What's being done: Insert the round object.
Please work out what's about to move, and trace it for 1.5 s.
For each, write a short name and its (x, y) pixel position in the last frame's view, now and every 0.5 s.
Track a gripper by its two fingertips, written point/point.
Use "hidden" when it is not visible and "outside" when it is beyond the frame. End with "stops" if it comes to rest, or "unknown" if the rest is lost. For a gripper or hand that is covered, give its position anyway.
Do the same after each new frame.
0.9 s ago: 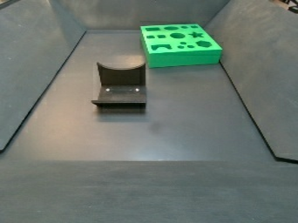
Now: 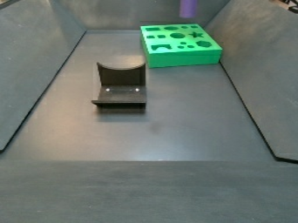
purple cylinder: (188, 7) (184, 15) (182, 19) (177, 25)
robot gripper: outside (175, 14)/(193, 13) (173, 18)/(191, 17) (169, 24)/(186, 23)

